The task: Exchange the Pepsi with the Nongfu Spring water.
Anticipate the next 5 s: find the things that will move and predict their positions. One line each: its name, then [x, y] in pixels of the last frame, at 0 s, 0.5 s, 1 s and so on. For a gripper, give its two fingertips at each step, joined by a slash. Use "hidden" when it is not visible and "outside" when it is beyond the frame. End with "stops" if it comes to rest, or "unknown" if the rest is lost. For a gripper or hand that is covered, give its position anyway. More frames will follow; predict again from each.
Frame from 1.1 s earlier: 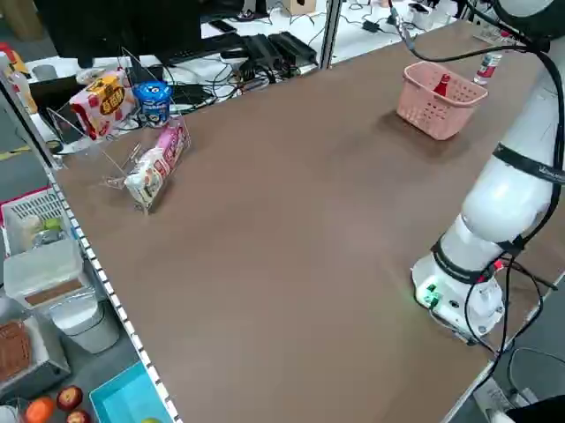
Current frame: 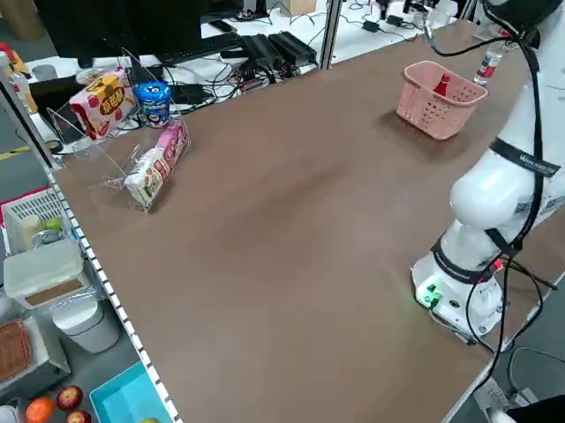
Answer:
red cola bottle: [437, 100] [437, 100] [437, 100] [437, 100] [439, 95] [442, 88] [445, 81] [424, 66] [397, 50] [369, 75] [341, 99]
clear water bottle with red cap: [490, 62] [490, 62] [490, 62] [490, 62] [490, 62] [490, 62] [490, 62] [490, 62] [490, 62] [480, 62] [470, 63]
left gripper: outside outside [442, 73]/[457, 73] [440, 79]/[452, 79] [443, 74]/[454, 75] [448, 66]/[457, 68] [452, 58]/[460, 60] [431, 42]/[439, 44] [403, 23]/[412, 25] [373, 48]/[382, 50] [342, 73]/[352, 74]
right gripper: outside outside outside outside outside outside outside outside [498, 34]/[508, 36] [489, 33]/[499, 36] [480, 32]/[490, 35]

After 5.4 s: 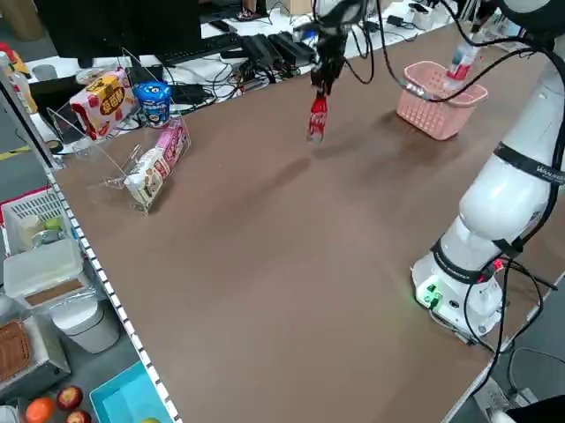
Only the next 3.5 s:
red cola bottle: [318, 119] [317, 127] [317, 134] [317, 140] stops
clear water bottle with red cap: [463, 63] [454, 74] [446, 85] [439, 95] stops
left gripper: [317, 93]/[328, 94] [316, 102]/[328, 103] [315, 111]/[327, 112] [314, 109]/[327, 109] [311, 60]/[331, 59] outside outside outside
right gripper: [472, 32]/[482, 34] [461, 47]/[471, 48] [450, 62]/[459, 61] [440, 72]/[450, 69] [438, 63]/[451, 58] outside outside outside

